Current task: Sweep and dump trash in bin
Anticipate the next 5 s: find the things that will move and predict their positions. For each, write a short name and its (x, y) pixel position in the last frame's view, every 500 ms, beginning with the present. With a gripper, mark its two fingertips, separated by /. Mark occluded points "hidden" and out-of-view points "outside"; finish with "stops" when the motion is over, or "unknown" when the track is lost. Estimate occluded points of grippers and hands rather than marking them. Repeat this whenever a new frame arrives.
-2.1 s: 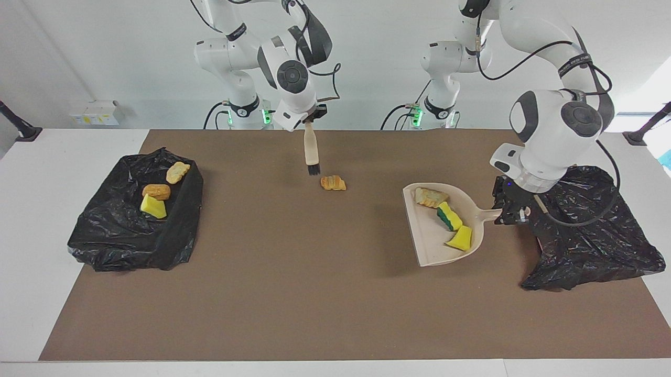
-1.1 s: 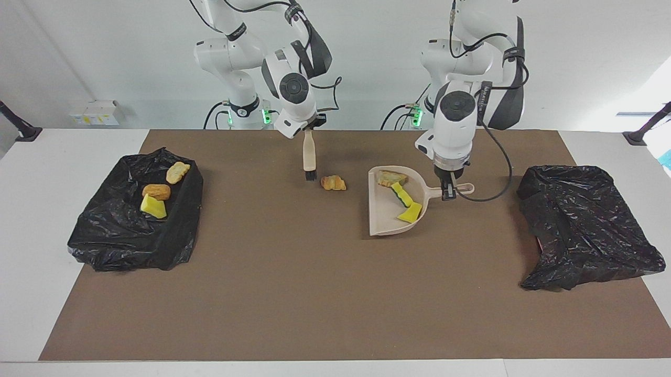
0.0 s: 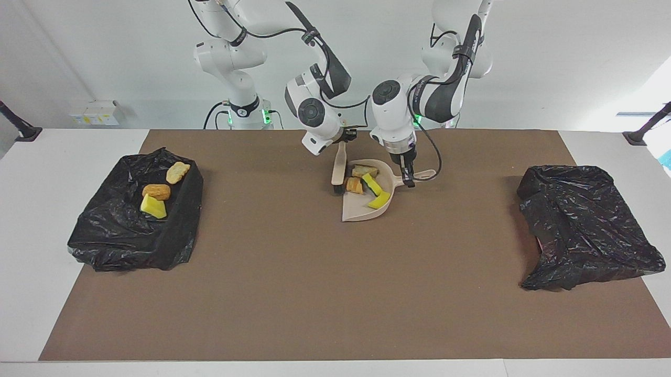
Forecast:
beige hand brush: (340, 165) (344, 157) (326, 146) (328, 154) (328, 157) stops
beige dustpan: (370, 190) (378, 198) (396, 212) (444, 211) (505, 203) (554, 193) (596, 193) (631, 196) (650, 192) (652, 188) (592, 192)
orange croissant piece: (354, 185) (370, 196) (385, 208) (432, 208) (492, 200) (542, 189) (580, 190) (590, 196) (562, 194) stops
pale bread piece: (364, 172) (375, 180) (389, 193) (436, 192) (495, 183) (540, 173) (577, 173) (595, 190) (581, 218) (581, 218) hidden
yellow-green sponge piece: (371, 183) (384, 193) (402, 207) (451, 208) (512, 201) (562, 190) (603, 187) (619, 195) (602, 205) (608, 210) hidden
yellow sponge wedge: (380, 200) (385, 213) (404, 229) (452, 231) (512, 224) (565, 212) (611, 210) (629, 225) (608, 248) stops
robot's left gripper: (411, 179)/(411, 186) (419, 192)/(420, 199) (441, 207)/(442, 215) (496, 213)/(498, 222) (563, 205)/(566, 214) (612, 188)/(616, 196) (655, 174)/(662, 183) outside outside outside (659, 164)/(664, 174)
robot's right gripper: (338, 141)/(345, 140) (342, 135)/(349, 134) (322, 118)/(329, 117) (324, 129)/(331, 128) (323, 133)/(330, 133) (324, 138)/(331, 137) (325, 143)/(347, 142) (305, 160)/(333, 160) (265, 173)/(298, 176) (190, 154)/(225, 159) (140, 121)/(178, 126)

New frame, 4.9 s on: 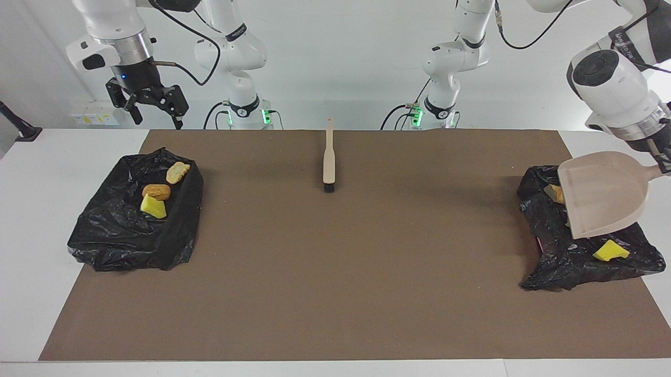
beige dustpan: (605, 192) (523, 193) (462, 193) (401, 194) (354, 202) (331, 220) (323, 239) (326, 246) stops
robot's left gripper: outside (581, 163)/(588, 171) (499, 166)/(507, 173) (423, 153)/(432, 157) (366, 160)/(376, 163) (338, 178)/(348, 179) (323, 197)/(332, 198) (322, 205)/(341, 206) (358, 212)/(388, 210) (424, 228)/(455, 227) (480, 216)/(514, 217)

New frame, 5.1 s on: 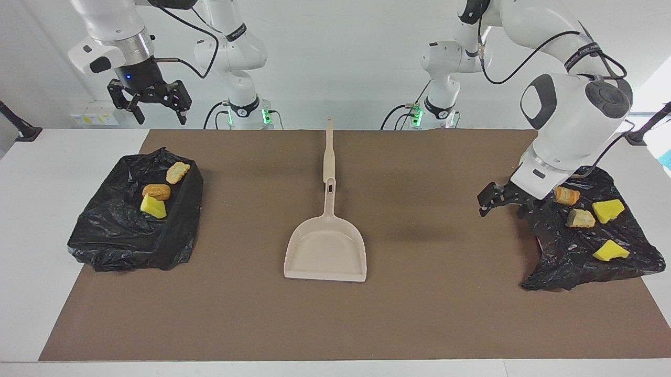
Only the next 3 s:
robot's left gripper: (485, 213)/(520, 215) (514, 192)/(551, 192) (522, 156)/(558, 154) (515, 147)/(552, 146) stops

